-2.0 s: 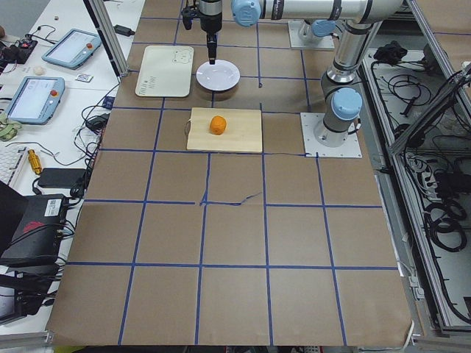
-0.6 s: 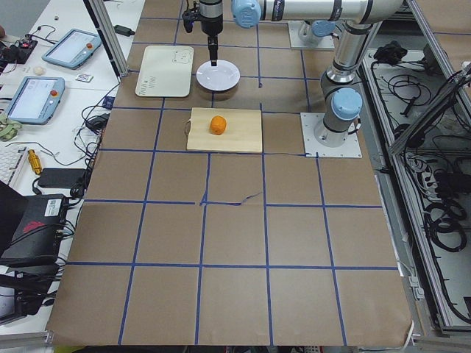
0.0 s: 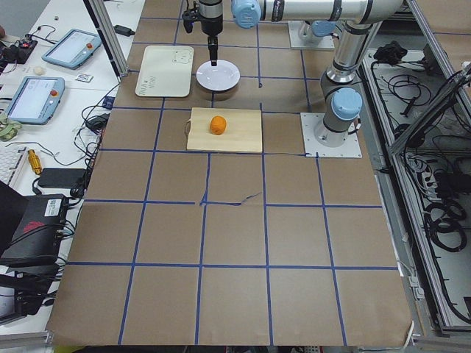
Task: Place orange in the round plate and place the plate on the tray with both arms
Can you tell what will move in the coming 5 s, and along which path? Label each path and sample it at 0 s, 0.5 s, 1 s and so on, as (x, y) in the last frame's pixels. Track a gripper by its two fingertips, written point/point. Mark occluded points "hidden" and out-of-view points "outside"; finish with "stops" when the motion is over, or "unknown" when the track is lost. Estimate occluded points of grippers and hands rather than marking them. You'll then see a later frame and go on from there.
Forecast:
orange: (218, 125) (218, 125) (218, 125) (218, 125) (218, 125) (218, 125) (217, 125) (216, 124) (206, 103) (197, 80) (205, 67)
robot's left gripper: (214, 66)/(214, 51) (215, 67)/(215, 52) (215, 77)/(216, 62) (216, 102)/(220, 85) (220, 121)/(223, 105) (218, 130)/(221, 114) (217, 133)/(220, 118) (217, 132)/(219, 120) (202, 114)/(203, 103) (198, 86)/(199, 75) (206, 73)/(207, 62)

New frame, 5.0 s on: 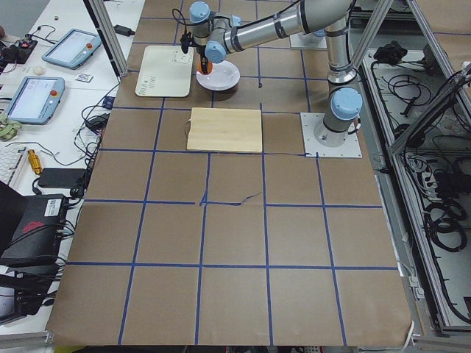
orange: (205, 67) (212, 72) (212, 74) (211, 75) stops
robot's left gripper: (206, 73)/(207, 62) (214, 76)/(214, 64) (209, 71)/(208, 56) (202, 69)/(201, 55) (210, 71)/(204, 56) (215, 68)/(210, 54) (216, 65)/(211, 51) (215, 63)/(214, 49) stops
robot's right gripper: outside outside outside (206, 22)/(208, 16) (207, 50)/(211, 46) (212, 62)/(216, 58) (215, 67)/(218, 63) (217, 69)/(220, 65) (218, 70)/(220, 68) (219, 74)/(221, 72) (219, 73)/(220, 72)

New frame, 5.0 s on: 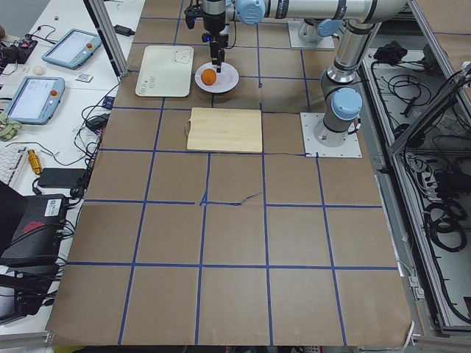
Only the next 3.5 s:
orange: (209, 76) (198, 69) (188, 61) (177, 55) (168, 60) (158, 65) stops
white round plate: (216, 77) (206, 70) (196, 62) (186, 56) (176, 61) (166, 66) stops
robot's right gripper: (219, 73)/(220, 72) (217, 71)/(217, 70) (209, 60)/(210, 60) (189, 51)/(189, 51) (171, 58)/(172, 58) (171, 60)/(172, 59) (167, 47)/(173, 43) (178, 19)/(182, 11)

